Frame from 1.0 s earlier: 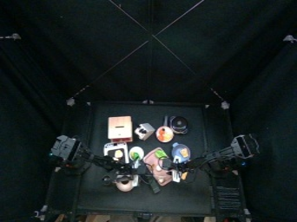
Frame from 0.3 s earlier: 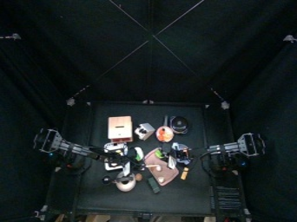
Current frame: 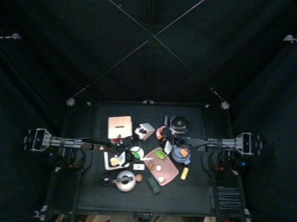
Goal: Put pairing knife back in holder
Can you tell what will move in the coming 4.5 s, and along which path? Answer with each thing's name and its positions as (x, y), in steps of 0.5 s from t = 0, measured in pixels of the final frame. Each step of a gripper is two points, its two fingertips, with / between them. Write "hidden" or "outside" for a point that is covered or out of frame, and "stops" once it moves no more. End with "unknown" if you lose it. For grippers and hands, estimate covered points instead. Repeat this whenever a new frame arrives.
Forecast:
paring knife: (143, 159) (130, 145) (131, 140) (134, 140) (135, 140) (135, 138) (136, 137) (142, 135) (145, 134) (145, 134)
robot's left gripper: (137, 158)/(137, 161) (128, 150)/(129, 153) (127, 141)/(129, 144) (130, 141)/(132, 144) (130, 141)/(132, 144) (130, 139)/(133, 142) (132, 138)/(134, 141) (136, 137)/(138, 140) (139, 134)/(142, 138) (140, 132)/(145, 139)
robot's right gripper: (156, 145)/(158, 141) (152, 128)/(153, 126) (152, 126)/(153, 125) (151, 126)/(152, 125) (151, 126)/(152, 125) (151, 126)/(152, 125) (150, 126)/(151, 125) stops

